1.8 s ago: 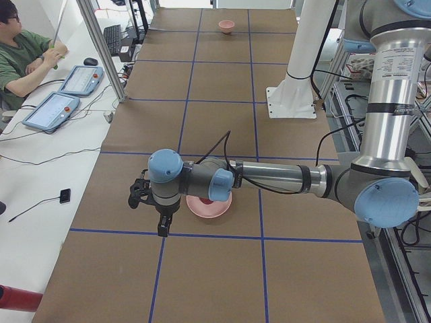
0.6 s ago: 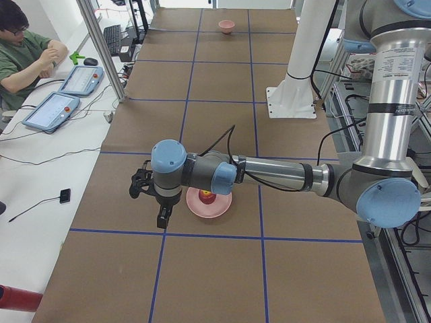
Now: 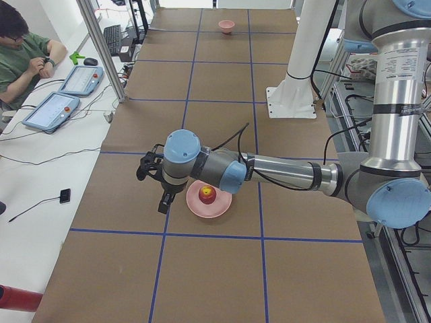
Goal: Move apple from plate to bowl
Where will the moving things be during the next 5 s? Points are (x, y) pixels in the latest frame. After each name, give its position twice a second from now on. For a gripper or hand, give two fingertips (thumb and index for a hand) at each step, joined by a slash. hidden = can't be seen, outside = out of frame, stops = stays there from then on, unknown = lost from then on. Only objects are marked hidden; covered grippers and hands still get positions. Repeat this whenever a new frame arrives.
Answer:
small pink bowl: (226, 26) (226, 26) (226, 26) (226, 26) (226, 26) (226, 26) (213, 26) (200, 26) (192, 45) (187, 70) (194, 85)
robot's left gripper: (165, 209)/(175, 187) (168, 215)/(178, 192) (168, 220)/(178, 197) (167, 218)/(176, 195) (166, 216)/(174, 193) (164, 215)/(173, 192) (165, 216)/(173, 192) (165, 216)/(173, 193) (165, 218)/(173, 194) (166, 219)/(173, 196) (166, 221)/(174, 198)
robot's right gripper: (216, 10)/(216, 5) (226, 14)/(225, 11) (230, 19)/(229, 16) (229, 22)/(228, 19) (227, 25)/(226, 22) (227, 27)/(227, 25) (224, 26)/(224, 26) (205, 24)/(205, 24) (189, 43)/(189, 42) (193, 70)/(193, 70) (202, 86)/(202, 85)

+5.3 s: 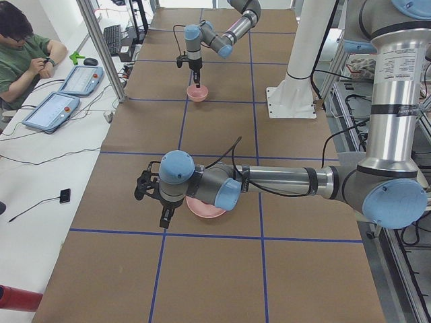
red and yellow apple: hidden hidden hidden (207, 195) (207, 195) (207, 195) (207, 195) (207, 195) (207, 195) (207, 195) (204, 166)
hand on the left: (42, 60)/(46, 62) (43, 60)/(46, 62) (43, 60)/(46, 62) (43, 60)/(46, 62) (42, 60)/(45, 62) (42, 60)/(45, 62) (41, 59)/(44, 62) (41, 59)/(43, 63) (36, 56)/(39, 59) (30, 52)/(34, 55) (32, 54)/(37, 56)
robot's left gripper: (166, 222)/(174, 198) (165, 221)/(173, 198) (166, 216)/(173, 193) (181, 195)/(185, 174) (199, 191)/(201, 173) (204, 196)/(206, 178) (201, 200)/(204, 183) (202, 200)/(205, 183) (206, 203)/(209, 185) (207, 203)/(209, 188) (207, 188)/(209, 173)
robot's right gripper: (202, 91)/(202, 91) (202, 93)/(202, 92) (196, 81)/(199, 76) (192, 55)/(195, 51) (195, 47)/(197, 42) stops

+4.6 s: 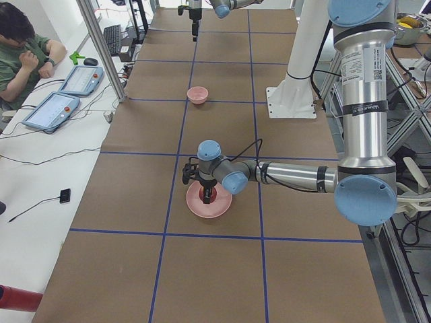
red and yellow apple: (207, 195) (203, 160) (199, 126) (195, 91) (194, 87) (194, 86) (195, 89) (197, 91) stops
hand on the left: (29, 52)/(34, 55) (33, 54)/(37, 57) (37, 56)/(41, 59) (41, 58)/(44, 61) stops
robot's left gripper: (207, 202)/(209, 188) (207, 182)/(209, 168) (198, 139)/(198, 126) (198, 97)/(195, 86) (194, 87)/(190, 78) (199, 93)/(195, 84) (201, 95)/(197, 87) (201, 96)/(197, 88) stops
robot's right gripper: (198, 46)/(199, 41) (197, 45)/(198, 40) (196, 41)/(197, 36) (197, 36)/(197, 30) stops

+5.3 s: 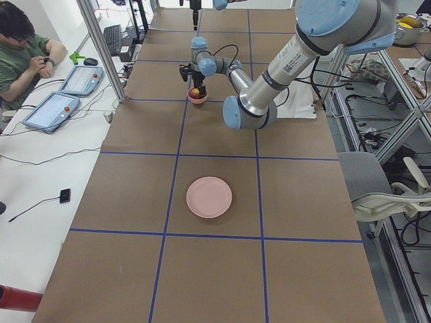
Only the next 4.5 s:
robot's left gripper: (201, 98)/(196, 89) (201, 96)/(196, 87) (192, 95)/(191, 84) (178, 115)/(183, 104) (153, 151)/(163, 138) (149, 199)/(159, 180) (166, 241)/(174, 218) (174, 249)/(179, 224) stops
robot's right gripper: (198, 34)/(198, 29) (198, 34)/(198, 29) (195, 31)/(196, 25) (194, 28)/(195, 22) (194, 18)/(194, 12) (200, 5)/outside outside (208, 0)/outside (212, 3)/outside (212, 3)/outside

